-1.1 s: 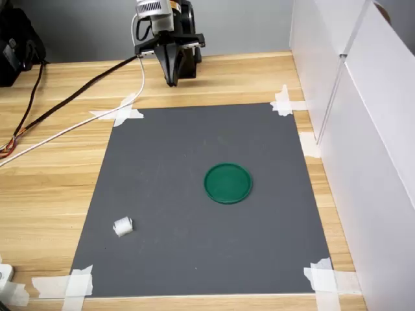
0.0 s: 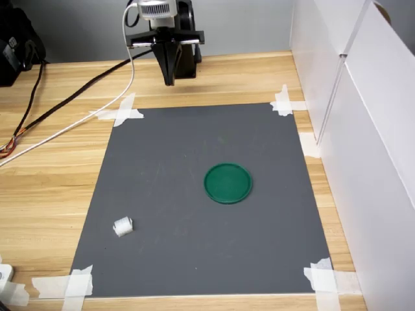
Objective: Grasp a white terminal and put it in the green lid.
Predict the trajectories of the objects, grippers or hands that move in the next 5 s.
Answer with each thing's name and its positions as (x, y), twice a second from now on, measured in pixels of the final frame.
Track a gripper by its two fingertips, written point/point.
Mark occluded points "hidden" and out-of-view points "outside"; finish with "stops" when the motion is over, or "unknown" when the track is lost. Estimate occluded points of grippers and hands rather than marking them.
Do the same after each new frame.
gripper: (170, 85)/(170, 85) (156, 110)/(156, 110) (123, 143)/(123, 143) (117, 165)/(107, 171) (129, 183)/(85, 209) (148, 199)/(112, 228) (144, 209)/(108, 236) (139, 212)/(114, 231) (128, 217)/(109, 229) (128, 209)/(109, 222) (153, 192)/(135, 208)

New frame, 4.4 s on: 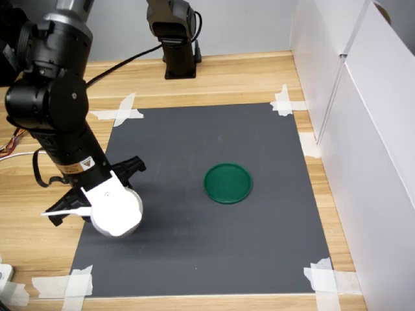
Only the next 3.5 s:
gripper: (129, 211)/(110, 224) (138, 198)/(119, 213) (220, 168)/(210, 185) (224, 166)/(217, 181) (234, 156)/(221, 184) (170, 130)/(162, 133) (76, 5)/(76, 5) (159, 24)/(158, 24)

